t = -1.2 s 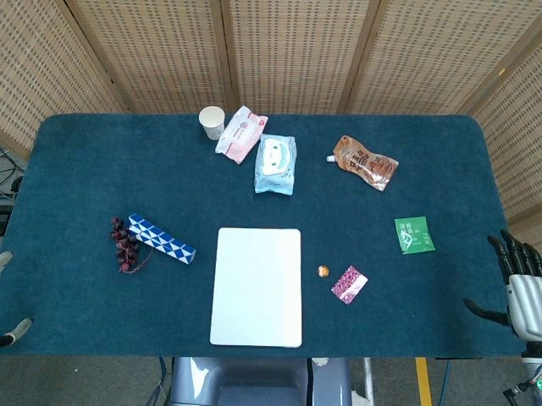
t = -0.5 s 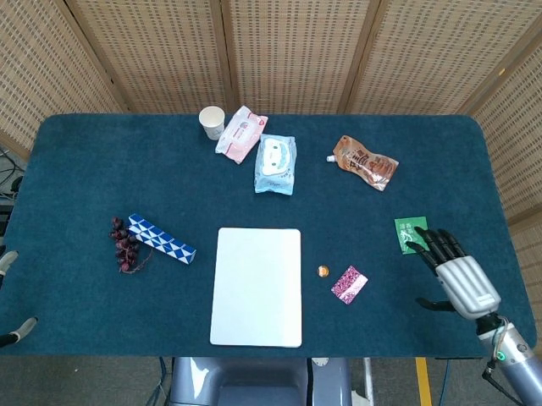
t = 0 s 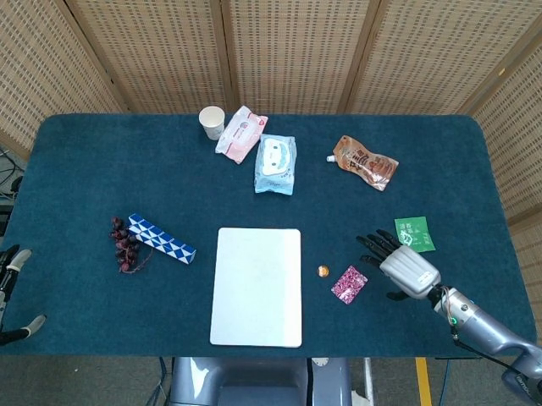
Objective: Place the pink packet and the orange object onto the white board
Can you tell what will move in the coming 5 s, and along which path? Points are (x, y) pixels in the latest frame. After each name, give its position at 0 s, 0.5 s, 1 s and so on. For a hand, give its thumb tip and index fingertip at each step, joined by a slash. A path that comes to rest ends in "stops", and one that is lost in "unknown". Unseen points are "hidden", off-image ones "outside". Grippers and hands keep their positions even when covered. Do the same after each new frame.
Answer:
pink patterned packet: (349, 285) (349, 285) (349, 285) (350, 287) (350, 290) (339, 287) (303, 289) (268, 292) (257, 292) stops
right robot hand: (388, 295)/(361, 258) (373, 299)/(347, 266) (365, 299)/(341, 266) (360, 299)/(340, 269) (358, 299)/(342, 273) (347, 295)/(330, 270) (312, 296)/(294, 273) (279, 298)/(258, 276) (288, 290)/(266, 260) (311, 283)/(290, 251) (327, 281)/(310, 255)

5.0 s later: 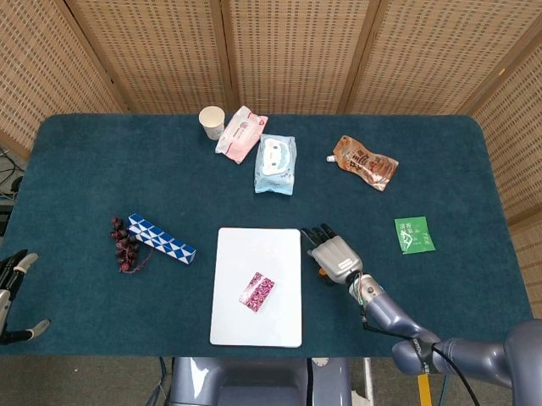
small round orange object: (323, 271) (323, 271) (323, 271) (323, 271) (317, 271) (293, 277) (269, 285) hidden hidden (266, 293) (266, 293)
right robot hand: (327, 281)/(310, 255) (326, 280)/(314, 258) (325, 278)/(317, 261) (326, 277)/(319, 264) (320, 277)/(314, 265) (296, 284)/(287, 269) (272, 294)/(259, 278) (271, 297)/(256, 281) (272, 299)/(255, 277) (284, 291)/(262, 253) (323, 260)/(305, 208)

